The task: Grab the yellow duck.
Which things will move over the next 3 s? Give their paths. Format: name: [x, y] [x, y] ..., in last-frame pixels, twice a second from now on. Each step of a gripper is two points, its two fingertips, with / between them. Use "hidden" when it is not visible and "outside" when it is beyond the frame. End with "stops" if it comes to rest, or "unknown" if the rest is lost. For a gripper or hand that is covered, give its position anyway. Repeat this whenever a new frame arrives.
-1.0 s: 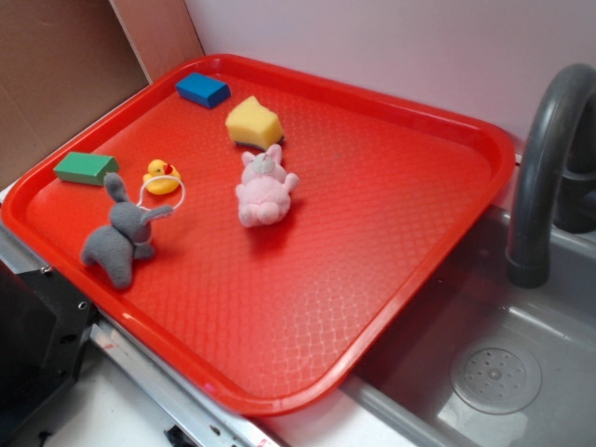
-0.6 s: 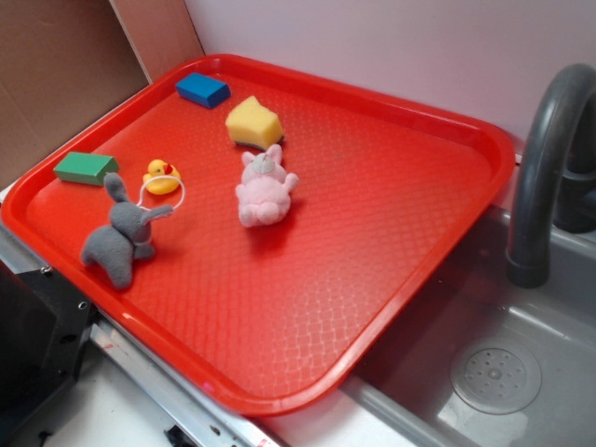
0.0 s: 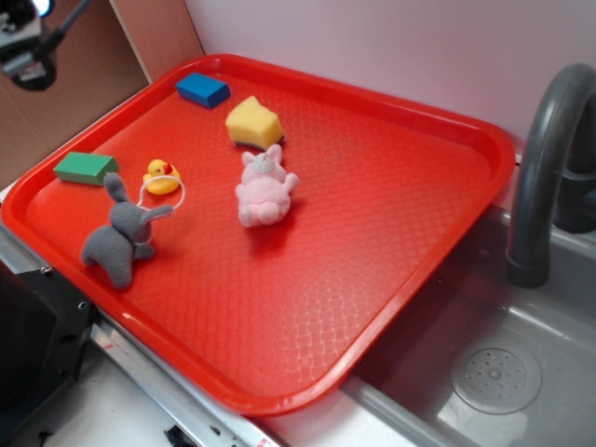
yellow rubber duck: [162, 177] [162, 177] [162, 177] [162, 177] [162, 177] [161, 173] [152, 99]
robot's right gripper: [53, 5]/[59, 60] [84, 54]/[78, 115] [131, 87]/[124, 141] [170, 134]/[151, 182] [183, 151]/[164, 195] [185, 162]/[174, 193] [166, 100]/[177, 132]

